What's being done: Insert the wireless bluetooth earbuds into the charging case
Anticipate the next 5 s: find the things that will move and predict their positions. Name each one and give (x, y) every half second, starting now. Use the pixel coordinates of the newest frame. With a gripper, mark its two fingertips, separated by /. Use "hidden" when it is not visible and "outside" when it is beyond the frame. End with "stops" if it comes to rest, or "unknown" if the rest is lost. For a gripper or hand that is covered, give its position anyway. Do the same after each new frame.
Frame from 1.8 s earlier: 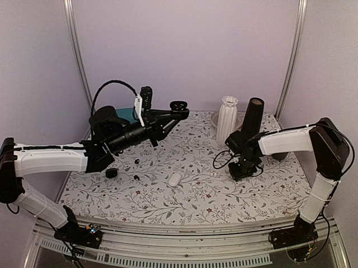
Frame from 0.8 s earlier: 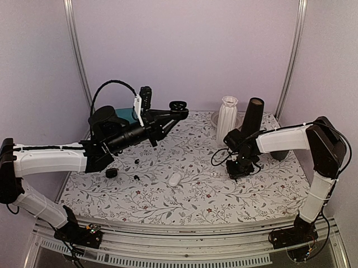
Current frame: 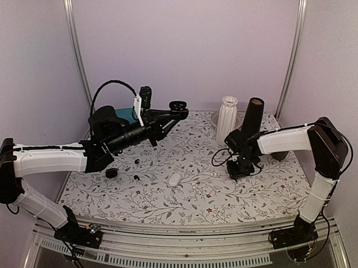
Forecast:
black charging case: (179, 110) (179, 110) (179, 110) (179, 110) (176, 110) (182, 116) (190, 123) (194, 124) stops
black earbud: (236, 179) (236, 179) (236, 179) (236, 179) (234, 163) (228, 140) (218, 121) (207, 116) (203, 116) (201, 116) (200, 116)
robot's left gripper: (176, 114)/(179, 116) (176, 114)/(179, 117) (176, 114)/(179, 117) (176, 114)/(179, 117) (173, 114)/(175, 116) (177, 120)/(179, 122) (188, 128)/(188, 130) (190, 127)/(190, 129) (192, 125)/(191, 127) stops
robot's right gripper: (231, 177)/(237, 176) (233, 178)/(239, 177) (234, 178)/(238, 177) (234, 178)/(237, 177) (233, 164)/(236, 164) (228, 134)/(231, 134) (216, 113)/(218, 113) (203, 113)/(206, 112) (202, 111)/(205, 110) (199, 113)/(201, 112) (199, 113)/(201, 112)

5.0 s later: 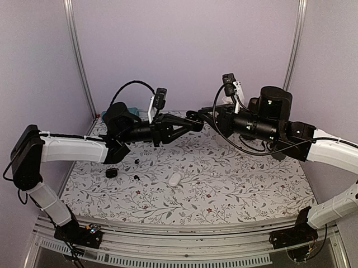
black charging case: (195, 121) (194, 121) (194, 121) (193, 121) (193, 121) (193, 120) (192, 119) (192, 118) (191, 117) stops
robot's left gripper: (192, 124)/(192, 127) (192, 124)/(191, 127) (191, 124)/(191, 126) (191, 125)/(191, 128) (190, 124)/(190, 126) (190, 123)/(189, 126) (190, 122)/(189, 125) (189, 120)/(189, 123) stops
robot's right gripper: (199, 113)/(201, 112) (196, 112)/(198, 112) (194, 114)/(197, 113) (196, 114)/(199, 113) (198, 114)/(201, 113) (197, 115)/(201, 113) (197, 116)/(203, 113) (197, 118)/(206, 114) (197, 120)/(209, 115) (209, 104)/(216, 102) (205, 100)/(209, 100)

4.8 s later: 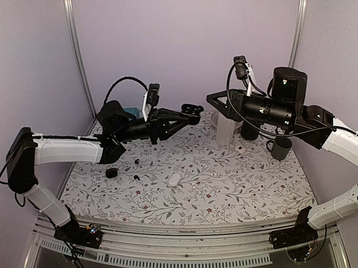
robot's right gripper: (208, 98)/(212, 97) (202, 105)/(206, 105) (202, 107)/(204, 107) (199, 107)/(201, 107) (196, 108)/(197, 108) (196, 111)/(198, 110) (200, 106)/(203, 106) (197, 99)/(201, 99) (194, 108)/(198, 109) stops

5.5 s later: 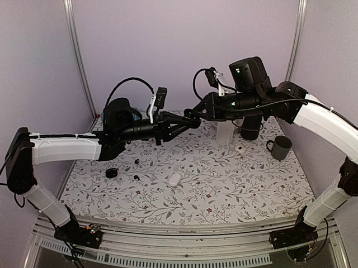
black charging case: (192, 119) (192, 119) (192, 120) (191, 118) (190, 116) (190, 116) (189, 116) (188, 114) stops

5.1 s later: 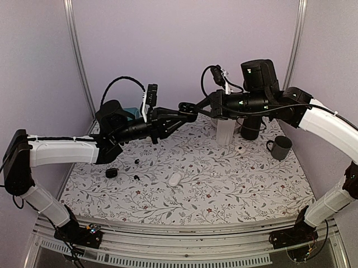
black charging case: (188, 112) (188, 113) (189, 115) (189, 117) (189, 119) (189, 121) (190, 122) (190, 123) (189, 127) (186, 131) (184, 131)
black earbud: (194, 109) (193, 110) (193, 112) (192, 113) (192, 115) (193, 117) (194, 119) (195, 120) (198, 126) (208, 147) (219, 181)
robot's left gripper: (186, 116)/(187, 119) (186, 118)/(187, 121) (186, 119)/(187, 122) (186, 119)/(187, 122) (186, 123)/(187, 126) (186, 124)/(187, 127) (186, 124)/(187, 128) (187, 126)/(188, 129) (186, 127)/(187, 130) (183, 134)/(184, 136) (181, 134)/(183, 136)
robot's right gripper: (195, 108)/(198, 109) (194, 109)/(198, 110) (192, 111)/(198, 112) (193, 112)/(197, 113) (194, 117)/(197, 118) (195, 119)/(198, 121) (196, 120)/(199, 121) (198, 122)/(199, 123) (202, 121)/(202, 121) (213, 149)/(213, 150) (228, 186)/(230, 187)

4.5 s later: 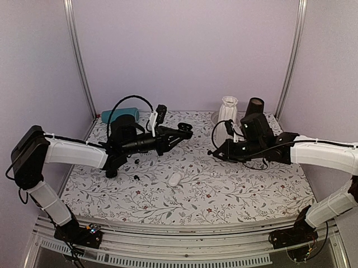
black earbud: (210, 152) (220, 184) (222, 192) (222, 192) (222, 192) (222, 192) (222, 192) (222, 192) (220, 186) (215, 152) (209, 121)
robot's left gripper: (182, 134)/(184, 136) (181, 134)/(183, 136) (181, 133)/(182, 135) (180, 130)/(182, 133) (180, 131)/(182, 133) (180, 132)/(182, 134) (180, 130)/(182, 132) (180, 130)/(182, 132) (180, 130)/(182, 132) (181, 127)/(182, 129) (184, 129)/(185, 131)
robot's right gripper: (215, 155)/(215, 155) (227, 186)/(229, 187) (219, 185)/(225, 187) (217, 188)/(224, 186) (216, 189)/(223, 185) (218, 192)/(223, 188) (218, 193)/(223, 189) (218, 192)/(221, 190) (217, 187)/(219, 186) (210, 149)/(213, 148) (207, 113)/(210, 113)

